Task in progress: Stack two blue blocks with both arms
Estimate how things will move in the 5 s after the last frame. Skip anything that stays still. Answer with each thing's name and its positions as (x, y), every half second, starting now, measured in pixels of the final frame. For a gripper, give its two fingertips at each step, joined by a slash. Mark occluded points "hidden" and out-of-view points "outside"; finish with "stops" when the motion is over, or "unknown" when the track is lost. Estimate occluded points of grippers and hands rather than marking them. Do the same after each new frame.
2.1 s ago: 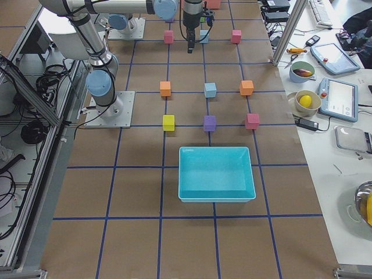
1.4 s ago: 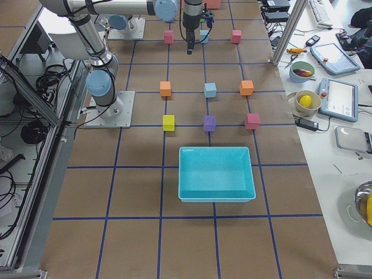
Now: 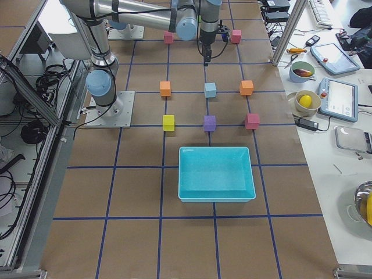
light blue block: (210, 90) (210, 90) (210, 90) (210, 90) (210, 89) (210, 85) (205, 79) (193, 69) (181, 60) stops
left gripper: (203, 23)/(203, 17) (204, 27)/(204, 22) (204, 32)/(204, 26) (205, 36)/(205, 31) (205, 39)/(205, 33) (206, 39)/(205, 34) (206, 38)/(206, 34) (206, 38)/(206, 34) (206, 38)/(206, 34) (203, 35)/(203, 31) (199, 32)/(199, 28)
right gripper: (206, 66)/(206, 59) (208, 78)/(209, 70) (211, 90)/(211, 82) (211, 93)/(212, 86) (211, 92)/(211, 85) (211, 88)/(211, 82) (205, 82)/(206, 76) (193, 72)/(194, 66) (181, 63)/(182, 57) (182, 60)/(183, 54) (184, 59)/(185, 52)

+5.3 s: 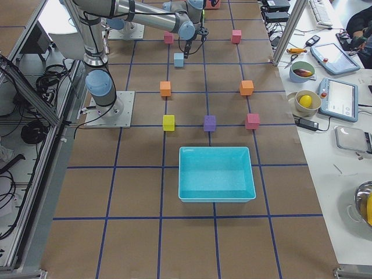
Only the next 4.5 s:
left gripper: (197, 30)/(197, 26) (190, 38)/(190, 33) (183, 46)/(183, 41) (180, 51)/(180, 46) (181, 53)/(181, 47) (183, 45)/(183, 39) (186, 35)/(186, 29) (189, 26)/(189, 20) (191, 21)/(191, 15) (191, 21)/(191, 15)
right gripper: (185, 58)/(187, 51) (187, 58)/(188, 51) (190, 59)/(190, 51) (191, 58)/(192, 50) (193, 57)/(193, 49) stops

